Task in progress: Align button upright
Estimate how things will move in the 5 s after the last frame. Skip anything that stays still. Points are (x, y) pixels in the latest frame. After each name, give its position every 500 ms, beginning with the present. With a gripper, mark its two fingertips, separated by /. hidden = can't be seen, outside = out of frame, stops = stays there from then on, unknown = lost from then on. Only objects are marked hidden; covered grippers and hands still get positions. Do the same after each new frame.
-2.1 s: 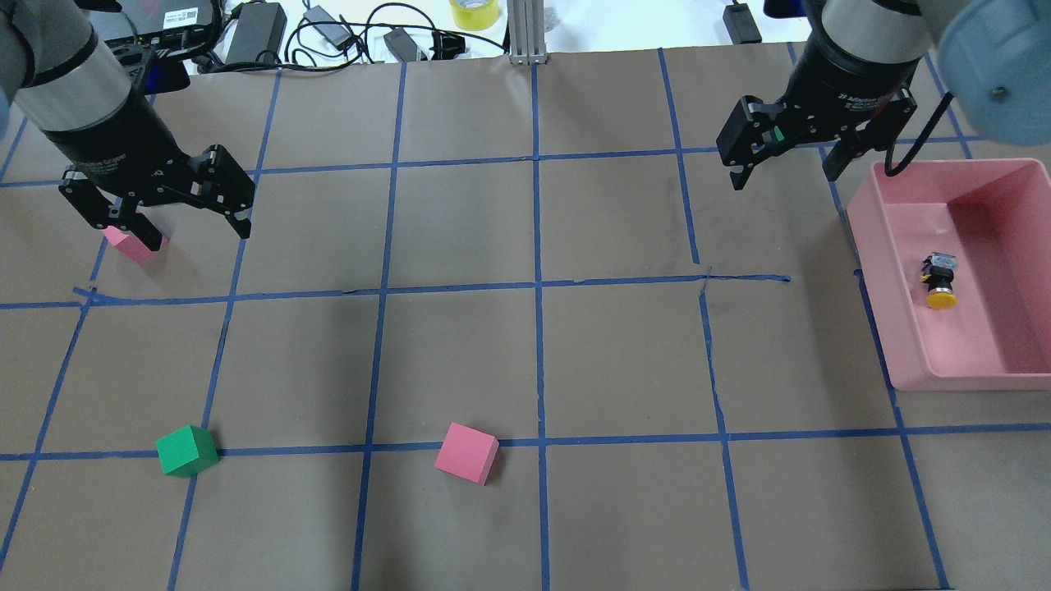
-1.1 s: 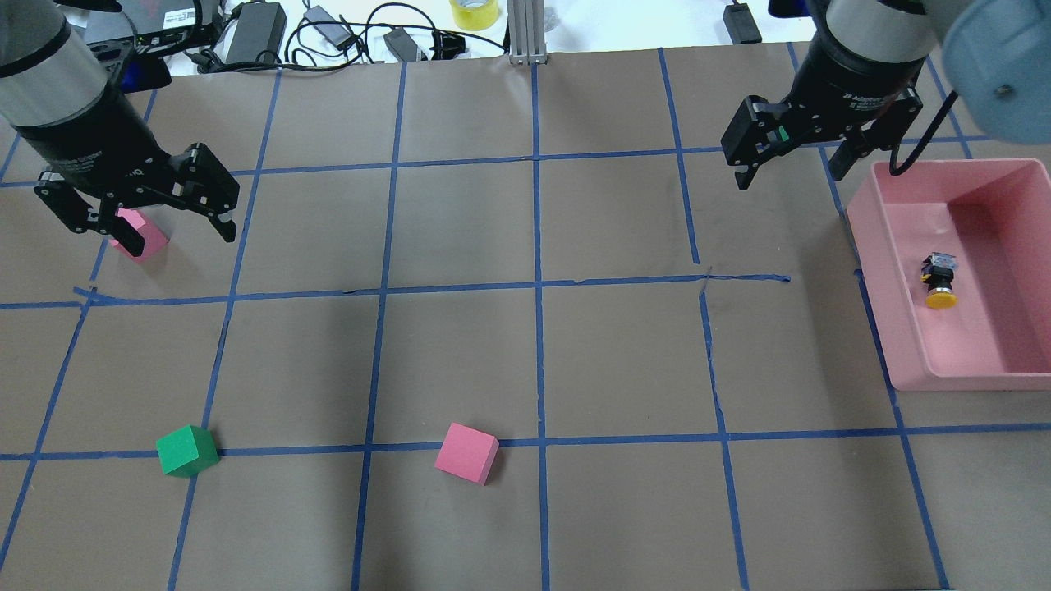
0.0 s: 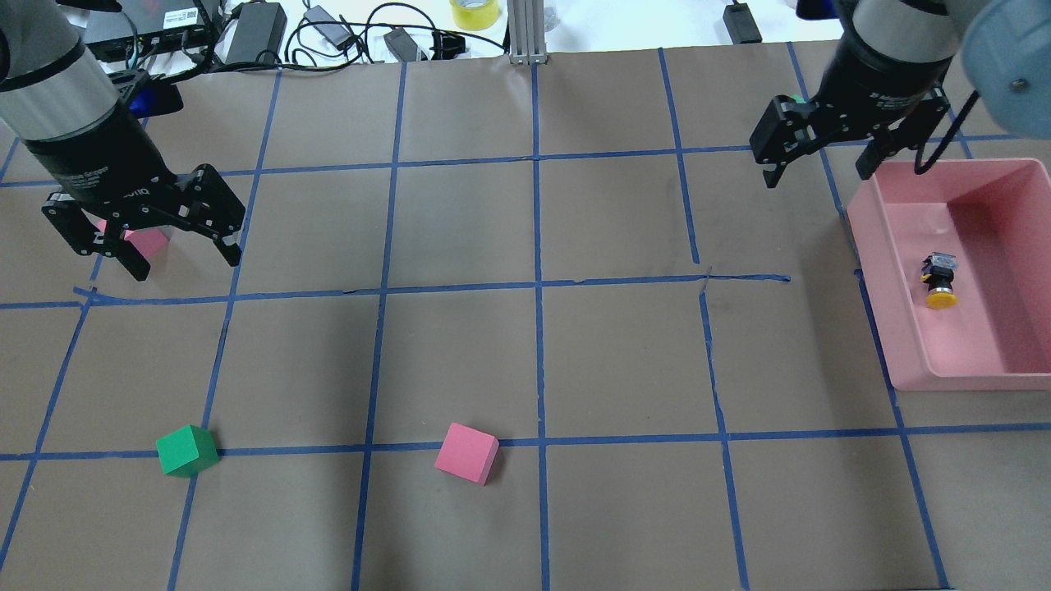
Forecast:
yellow-capped black push button: (939, 279) (939, 279) (939, 279) (939, 279) (939, 279) (939, 279) (949, 276) (974, 247) (951, 206) (803, 201) (654, 196)
robot's left gripper: (149, 259)/(234, 246) (150, 189)/(233, 176) (199, 165)/(277, 151) (198, 168)/(279, 159) (190, 148)/(273, 144) (215, 162)/(295, 154) (212, 107)/(293, 98) (228, 142)/(306, 133) (208, 193)/(290, 182) (209, 201)/(292, 188) (202, 128)/(284, 130)
robot's right gripper: (805, 178)/(890, 173) (924, 193)/(1003, 194) (940, 220)/(1013, 219) (939, 237)/(1009, 237) (920, 255)/(985, 257) (917, 276)/(978, 278) (936, 285)/(959, 287) (959, 266)/(984, 270) (969, 204)/(997, 205) (800, 157)/(826, 150) (616, 185)/(638, 179)

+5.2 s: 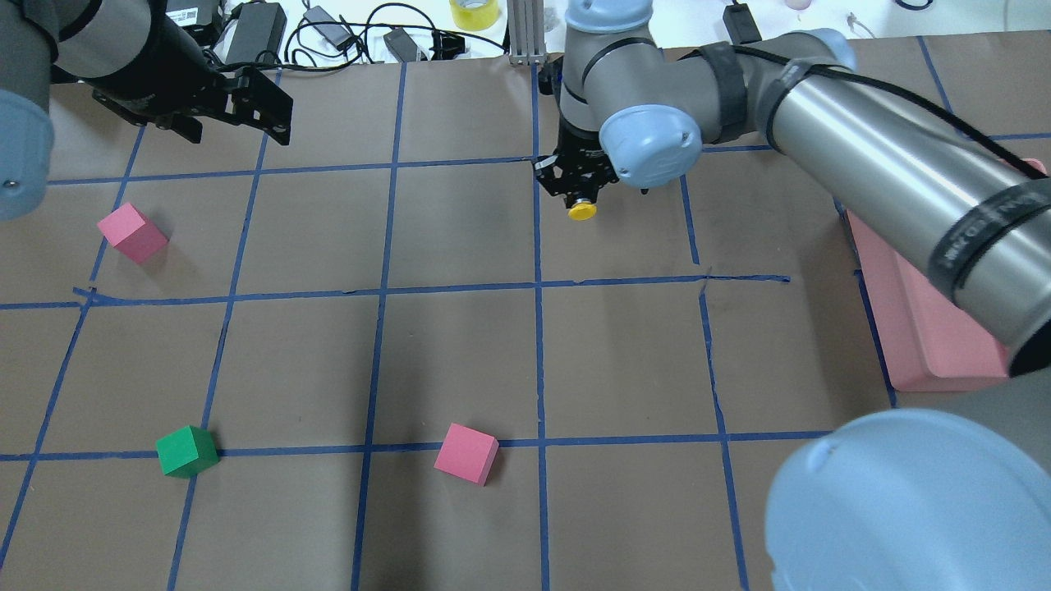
yellow-capped black push button: (580, 194) (527, 219) (519, 230) (517, 235) (516, 235) (516, 235) (516, 235) (516, 235) (516, 235) hidden hidden
robot's left gripper: (204, 144)/(286, 143) (200, 200)/(283, 195) (207, 200)/(289, 196) (210, 198)/(293, 193) (214, 197)/(296, 192) (308, 185)/(386, 186) (386, 220)/(459, 222) (434, 258)/(502, 253) (470, 265)/(530, 255) (488, 261)/(542, 254) (499, 246)/(549, 242)
robot's right gripper: (563, 204)/(584, 199) (514, 228)/(533, 225) (510, 238)/(528, 235) (509, 241)/(529, 237) (492, 228)/(543, 219) (512, 195)/(575, 185) (639, 152)/(711, 144) (697, 137)/(772, 132) (704, 142)/(781, 137) (728, 161)/(808, 154) (737, 166)/(819, 158)

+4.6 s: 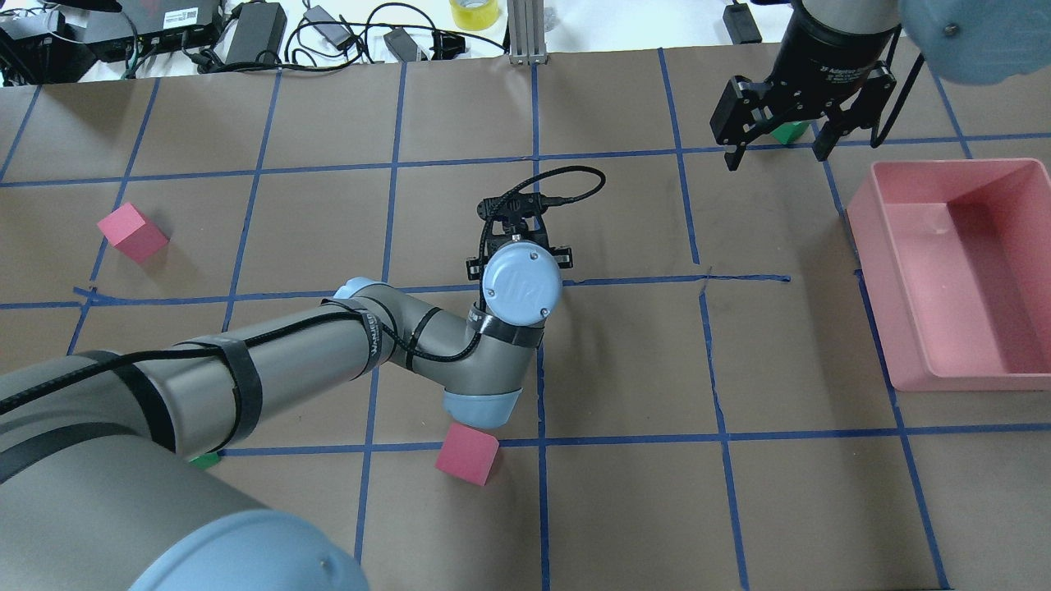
yellow-capped black push button: hidden hidden hidden hidden hidden hidden hidden (521, 235) (532, 249) (545, 268) (546, 270)
robot's left gripper: (489, 260)/(543, 253) (499, 244)/(550, 241) (499, 244)/(545, 241) (489, 251)/(534, 248) (497, 245)/(529, 242) (503, 240)/(526, 238) (489, 208)/(514, 206) (492, 223)/(518, 215) (529, 260)/(549, 241) (536, 276)/(549, 254) (537, 280)/(548, 259)
robot's right gripper: (731, 163)/(812, 155) (737, 167)/(818, 158) (740, 165)/(820, 156) (744, 158)/(826, 150) (731, 163)/(815, 152) (727, 185)/(813, 172) (728, 187)/(813, 173) (727, 189)/(812, 175) (724, 201)/(809, 188) stops

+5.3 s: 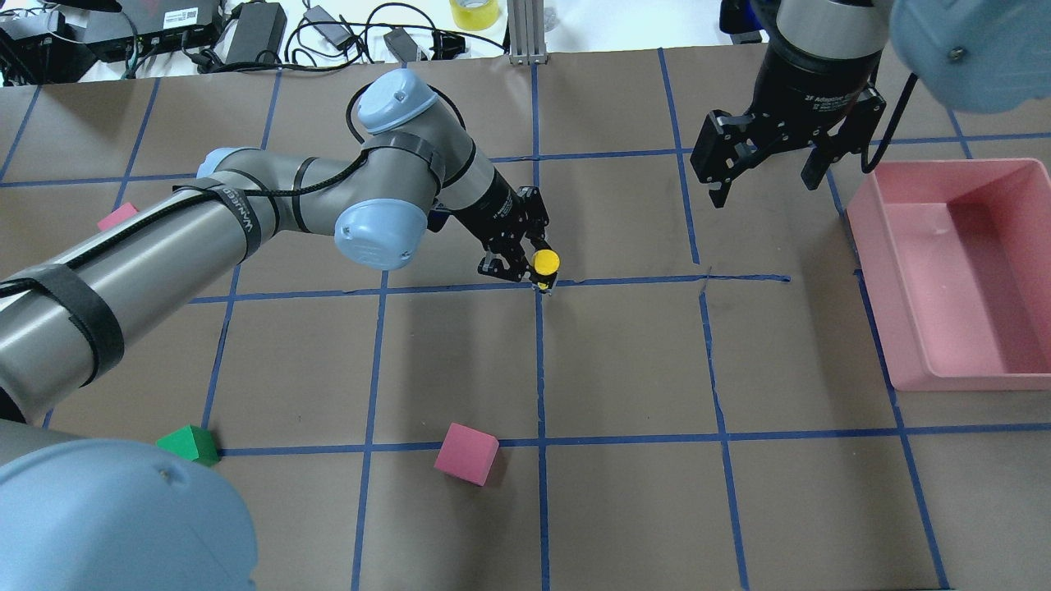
robot's left gripper: (536, 277)/(546, 256) (535, 278)/(544, 257) (534, 277)/(543, 255) (522, 283)/(543, 232) (478, 246)/(513, 194) (394, 250)/(459, 222) (306, 248)/(388, 248) (278, 178)/(368, 185) (284, 166)/(366, 175) (255, 183)/(337, 189) (248, 184)/(330, 187)

